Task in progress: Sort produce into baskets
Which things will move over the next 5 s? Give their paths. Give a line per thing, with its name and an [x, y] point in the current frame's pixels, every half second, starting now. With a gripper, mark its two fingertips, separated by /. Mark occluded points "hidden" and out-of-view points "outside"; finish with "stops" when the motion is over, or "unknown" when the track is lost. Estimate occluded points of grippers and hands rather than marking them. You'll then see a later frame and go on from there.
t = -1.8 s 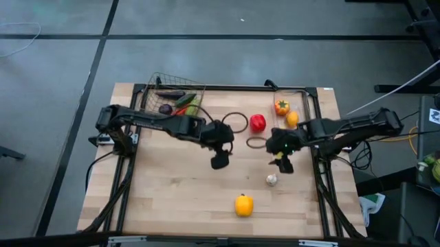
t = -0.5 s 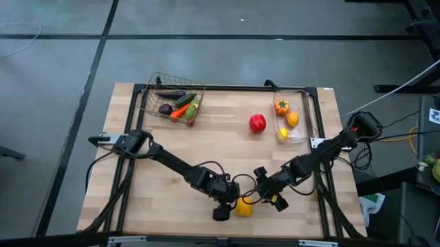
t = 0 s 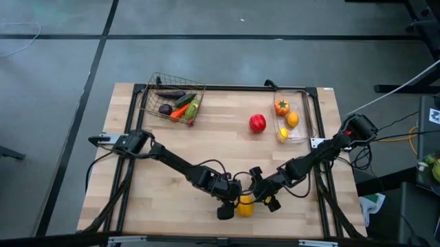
yellow bell pepper: [245, 205] [245, 204] [243, 190] [242, 176] [240, 162] [237, 148] [236, 140] stops
robot's left gripper: [235, 196]/[236, 208] [236, 193]/[237, 204] [234, 186]/[234, 197] [233, 172]/[233, 183] [230, 154]/[231, 165] [229, 139]/[229, 149] [227, 134]/[228, 144] stops
robot's right gripper: [254, 201]/[249, 190] [252, 199]/[247, 188] [246, 188]/[243, 176] [241, 171]/[239, 160] [239, 153]/[239, 142] [237, 139]/[238, 129] [237, 133]/[239, 122] [240, 132]/[242, 122] [244, 125]/[247, 115] [264, 122]/[268, 111] [281, 126]/[283, 114]

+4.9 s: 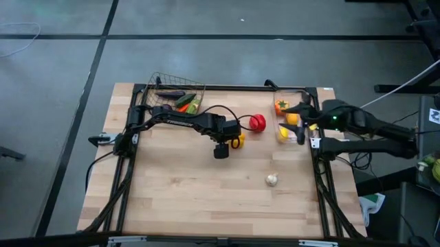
robot's left gripper: [225, 135]/[226, 145] [225, 135]/[226, 145] [226, 137]/[227, 147] [228, 136]/[229, 147] [228, 136]/[229, 147] [228, 136]/[229, 147] [228, 137]/[229, 147] [228, 137]/[229, 147] [227, 136]/[228, 146] [230, 132]/[230, 148] [237, 130]/[235, 146]
robot's right gripper: [279, 124]/[281, 112] [274, 135]/[275, 124] [278, 135]/[280, 125] [277, 138]/[279, 128] stops

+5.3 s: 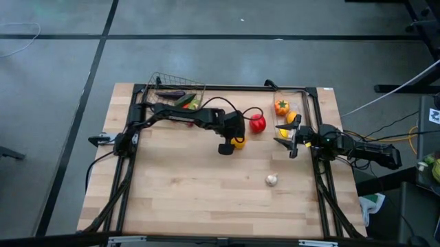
yellow bell pepper: [238, 139] [238, 139] [238, 139] [238, 140] [238, 140] [237, 124] [215, 93] [196, 85] [191, 92] [191, 96] [190, 96]
robot's left gripper: [239, 131]/[236, 147] [239, 133]/[236, 149] [238, 132]/[236, 147] [239, 133]/[238, 149] [239, 135]/[238, 148] [237, 121]/[237, 135] [214, 89]/[218, 101] [193, 79]/[201, 89] [188, 85]/[196, 94] [188, 91]/[195, 100] [188, 90]/[196, 99]

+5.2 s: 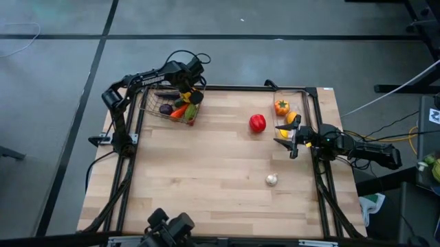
robot's left gripper: [185, 89]/[194, 98] [185, 89]/[195, 99] [187, 82]/[197, 93] [204, 67]/[217, 77] [234, 81]/[243, 96] [252, 102]/[260, 116] [256, 109]/[263, 123] [255, 110]/[262, 124] [255, 111]/[262, 125] [255, 111]/[262, 125] [248, 114]/[254, 128]
robot's right gripper: [274, 139]/[275, 128] [274, 139]/[275, 128] [274, 139]/[275, 128] [274, 139]/[275, 128] [274, 139]/[275, 128] [274, 139]/[275, 128] [274, 139]/[275, 128] [274, 139]/[275, 128] [281, 123]/[283, 114] [275, 113]/[281, 105] [269, 109]/[277, 100]

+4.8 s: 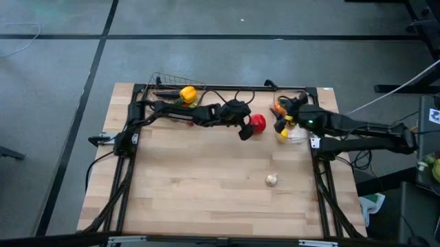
red bell pepper: [257, 123] [257, 123] [257, 123] [255, 124] [252, 125] [251, 125] [250, 125] [248, 129] [245, 131] [245, 131] [242, 132]
robot's left gripper: [251, 112]/[258, 126] [245, 117]/[251, 132] [244, 117]/[250, 132] [245, 117]/[250, 132] [245, 117]/[251, 132] [244, 117]/[251, 132] [244, 117]/[251, 132] [242, 118]/[251, 131] [239, 123]/[247, 136] [240, 123]/[246, 138] [238, 126]/[245, 140]
robot's right gripper: [271, 109]/[279, 100] [266, 112]/[273, 104] [265, 118]/[271, 109] [264, 121]/[269, 112] [257, 123]/[262, 114] [258, 114]/[263, 105] [260, 114]/[265, 105] [255, 123]/[259, 114] [253, 128]/[257, 119] [252, 128]/[256, 119] [249, 129]/[253, 120]

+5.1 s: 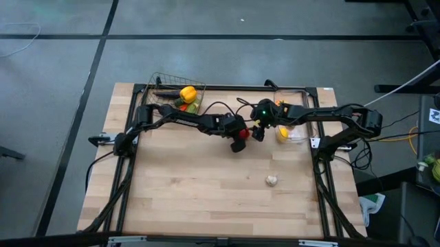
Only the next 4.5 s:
red bell pepper: [241, 132] [241, 132] [241, 121] [219, 111] [197, 100] [190, 106] stops
robot's left gripper: [239, 126]/[245, 140] [240, 127]/[245, 139] [239, 117]/[245, 129] [215, 95]/[224, 107] [185, 96]/[195, 108] [180, 103]/[190, 113] stops
robot's right gripper: [249, 129]/[253, 120] [250, 126]/[254, 117] [255, 117]/[259, 107] [263, 112]/[267, 102] [270, 118]/[274, 108] [275, 123]/[279, 114] [273, 129]/[277, 120] [273, 131]/[277, 122] stops

